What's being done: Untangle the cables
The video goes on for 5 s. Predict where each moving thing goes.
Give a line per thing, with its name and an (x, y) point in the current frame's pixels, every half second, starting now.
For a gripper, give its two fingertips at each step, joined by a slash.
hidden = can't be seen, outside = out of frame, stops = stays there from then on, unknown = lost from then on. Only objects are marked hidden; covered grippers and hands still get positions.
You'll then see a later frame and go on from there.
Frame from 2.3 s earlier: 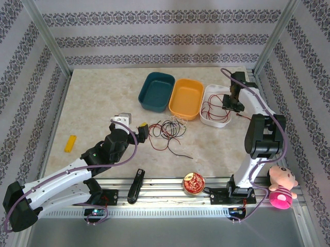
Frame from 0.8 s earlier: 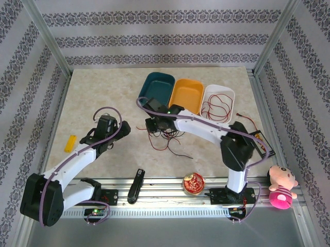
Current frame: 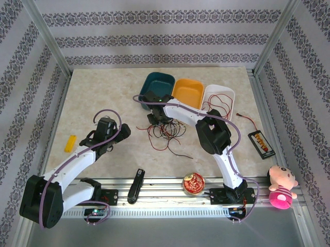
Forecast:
red cable: (159, 137) (156, 135) (153, 134) (151, 132) (150, 129) (145, 121) (144, 116) (143, 111) (142, 108) (142, 103) (142, 101)
black cable: (170, 136) (169, 136) (168, 136) (167, 136) (164, 137) stops
robot's left gripper: (110, 137)/(126, 129) (111, 138)/(126, 130) (111, 138)/(127, 130) (126, 132)/(133, 129) (125, 135)/(134, 133) (126, 130)/(135, 129) (129, 121)/(135, 120) (133, 107)/(133, 107) (134, 101)/(134, 101) (135, 97)/(135, 97) (135, 96)/(135, 96)
robot's right gripper: (156, 124)/(160, 122) (158, 126)/(161, 125) (156, 129)/(156, 129) (150, 120)/(150, 120) (152, 119)/(152, 119) (147, 108)/(147, 108) (148, 100)/(148, 100) (155, 100)/(155, 100) (151, 115)/(155, 112) (146, 124)/(157, 113) (144, 118)/(156, 108)

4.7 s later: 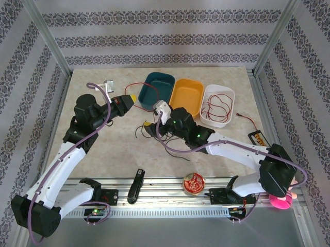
red cable: (142, 101) (142, 101) (142, 101) (142, 101) (145, 102) (184, 101) (213, 100) (217, 103) (217, 105) stops
robot's left gripper: (135, 96)/(135, 96) (134, 96)/(135, 96) (135, 96)/(135, 96) (136, 99)/(136, 99) (133, 99)/(140, 95) (122, 97)/(132, 95) (120, 106)/(132, 103) (118, 107)/(130, 104) (118, 108)/(130, 106) stops
robot's right gripper: (146, 123)/(158, 111) (145, 115)/(156, 106) (147, 113)/(156, 106) (150, 109)/(152, 108) (155, 109)/(155, 109) (188, 105)/(188, 105) (224, 101)/(224, 101) (224, 96)/(224, 96) (221, 104)/(221, 104) (223, 107)/(223, 107) (224, 104)/(224, 104)

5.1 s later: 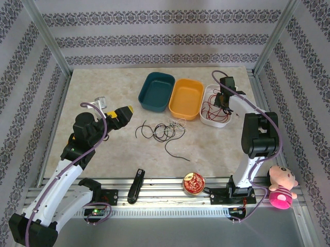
black cable: (163, 137) (163, 137) (163, 137) (163, 137) (163, 137) (163, 137) (163, 137) (162, 138) (160, 139) (154, 137) (152, 138)
white cable: (175, 126) (175, 126) (175, 126) (175, 126) (175, 126) (175, 126) (175, 126) (175, 125) (173, 113) (171, 100) (174, 93)
white cable: (167, 129) (167, 129) (167, 129) (167, 129) (167, 129) (167, 129) (167, 129) (167, 130) (163, 131) (155, 129) (152, 131)
thin white cable: (173, 129) (173, 129) (173, 129) (173, 129) (173, 129) (173, 129) (173, 129) (173, 129) (172, 129) (164, 124) (162, 129)
robot's left gripper: (119, 111)/(131, 108) (119, 112)/(132, 109) (119, 120)/(134, 115) (134, 129)/(146, 126) (149, 125)/(155, 123) (155, 126)/(159, 124) (157, 127)/(161, 126) (159, 130)/(159, 130) (153, 134)/(153, 134) (144, 133)/(145, 133) (134, 134)/(134, 134)
robot's right gripper: (223, 104)/(224, 104) (223, 103)/(230, 106) (208, 101)/(216, 103) (179, 119)/(186, 119) (171, 121)/(177, 120) (172, 122)/(179, 120) (174, 121)/(176, 121) (176, 114)/(176, 114) (176, 104)/(176, 104) (180, 87)/(180, 87) (200, 75)/(200, 75)

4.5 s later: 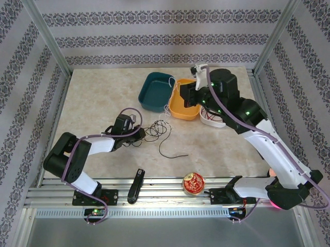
white cable: (171, 100) (174, 93) (177, 85) (182, 83) (191, 87) (190, 93) (189, 98) stops
white cable: (155, 129) (152, 131) (148, 133) stops
thin white cable: (164, 124) (162, 129) (160, 134) (159, 137) stops
robot's left gripper: (144, 133)/(145, 133) (134, 134)/(134, 134) (130, 133)/(130, 133) stops
robot's right gripper: (180, 87)/(180, 87) (200, 75)/(200, 75) (209, 68)/(209, 68) (198, 64)/(198, 64) (200, 62)/(200, 62) (196, 64)/(196, 64) (191, 76)/(191, 76) (190, 87)/(196, 87) (187, 90)/(194, 90) (166, 118)/(171, 116) (151, 121)/(156, 119)

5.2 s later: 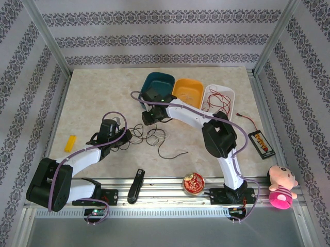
white cable: (146, 134) (146, 134) (146, 134) (146, 122) (148, 105) (159, 97) (168, 95) (175, 95) (184, 101) stops
thin white cable: (159, 137) (159, 137) (158, 137) (152, 130) (151, 129) (155, 132) (160, 138) (162, 139) stops
robot's right gripper: (147, 121)/(152, 119) (146, 125)/(149, 124) (148, 122)/(148, 122) (150, 107)/(150, 107) (157, 96)/(157, 96) (166, 87)/(166, 87) (178, 84)/(178, 84) (178, 83)/(178, 83) (192, 79)/(192, 79) (197, 86)/(197, 86) (192, 91)/(196, 92)

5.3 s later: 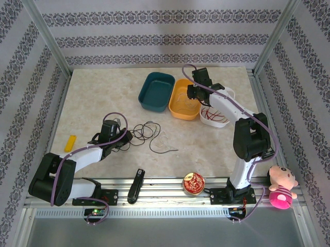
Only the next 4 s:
thin white cable: (163, 140) (163, 140) (163, 140) (163, 140) (163, 140) (163, 140) (164, 140) (166, 137) (167, 131)
robot's right gripper: (191, 92)/(196, 92) (182, 95)/(187, 95) (168, 112)/(174, 110) (164, 129)/(171, 127) (161, 135)/(170, 131) (158, 138)/(168, 134) (162, 136)/(165, 135) (164, 134)/(164, 134) (166, 124)/(166, 124)

